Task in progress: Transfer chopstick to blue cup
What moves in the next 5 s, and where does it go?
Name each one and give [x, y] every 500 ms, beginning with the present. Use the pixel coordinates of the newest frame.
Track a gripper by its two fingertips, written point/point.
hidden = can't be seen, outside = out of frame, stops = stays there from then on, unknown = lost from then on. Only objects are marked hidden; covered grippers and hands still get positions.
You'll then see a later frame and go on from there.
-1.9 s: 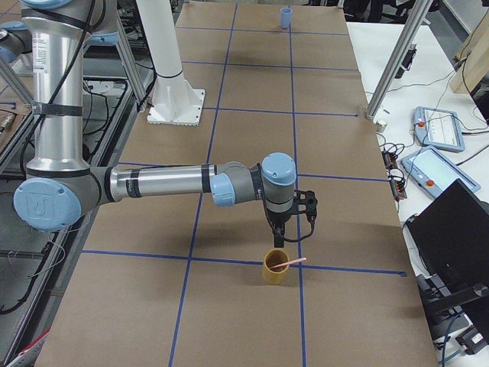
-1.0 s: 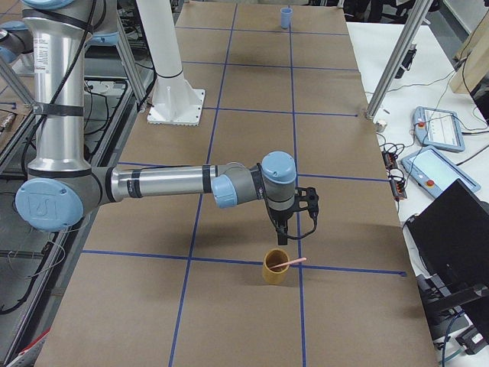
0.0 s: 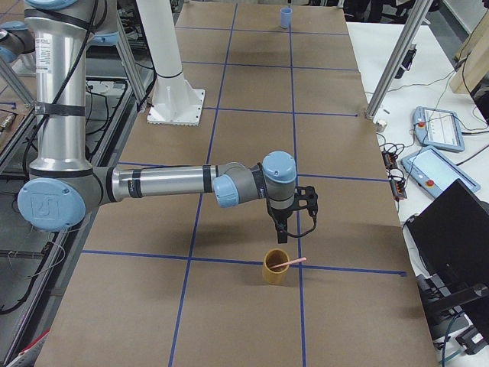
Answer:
blue cup: [286, 18] [286, 18] [286, 18] [286, 18] [285, 18] [285, 19] [283, 27] [281, 42] [279, 58] [274, 76] [267, 96]
robot's left gripper: [291, 0]/[288, 6] [290, 10]/[287, 16] [288, 13]/[285, 20] [286, 15]/[284, 21] [283, 21]/[281, 26] [282, 24]/[282, 24] [284, 19]/[284, 19] [291, 20]/[291, 20] [284, 55]/[284, 55] [273, 89]/[273, 89] [267, 103]/[267, 103]

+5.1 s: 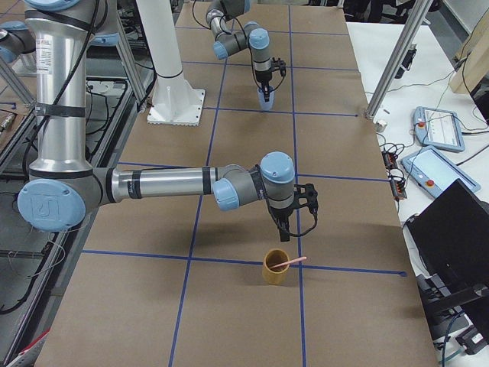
pink chopstick: [287, 264] [287, 264] [287, 264] [287, 264] [287, 264] [287, 264] [287, 264] [287, 262] [287, 261] [287, 257] [289, 250]
robot's left gripper: [266, 103]/[266, 104] [262, 105]/[262, 107] [264, 90]/[265, 98] [283, 55]/[282, 64] [308, 13]/[304, 21] outside outside stops
robot's right gripper: [281, 214]/[285, 238] [281, 214]/[284, 238] [281, 214]/[284, 238] [282, 213]/[285, 237] [283, 218]/[285, 242] [284, 234]/[282, 260] [298, 248]/[291, 274] [305, 244]/[298, 268] [302, 255]/[301, 260] [303, 248]/[303, 250] [304, 246]/[304, 249]

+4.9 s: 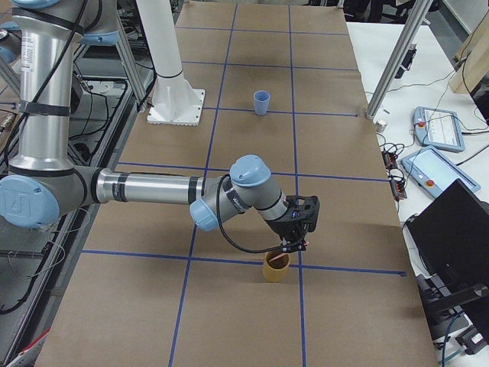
pink chopstick: [288, 253] [300, 227] [310, 199] [309, 146] [293, 113] [278, 81] [273, 88] [267, 94] [265, 97] stops
robot's right gripper: [304, 247]/[304, 250] [315, 226]/[315, 228] [331, 192]/[331, 194] [324, 131]/[323, 133] [304, 96]/[303, 97] [289, 80]/[288, 81] [279, 86]/[277, 87] [275, 90]/[273, 91] [277, 85]/[271, 90] [291, 80]/[283, 91] [317, 117]/[316, 133]

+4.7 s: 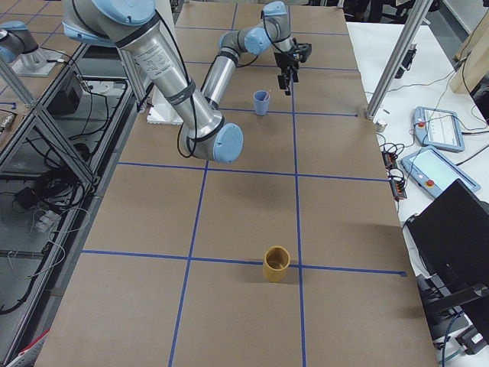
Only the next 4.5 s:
robot's right gripper: [300, 89]/[294, 102] [321, 135]/[322, 151] [302, 192]/[307, 215] [272, 226]/[276, 252] [272, 227]/[275, 253] [273, 225]/[275, 251] [274, 221]/[275, 246] [275, 218]/[277, 244] stops

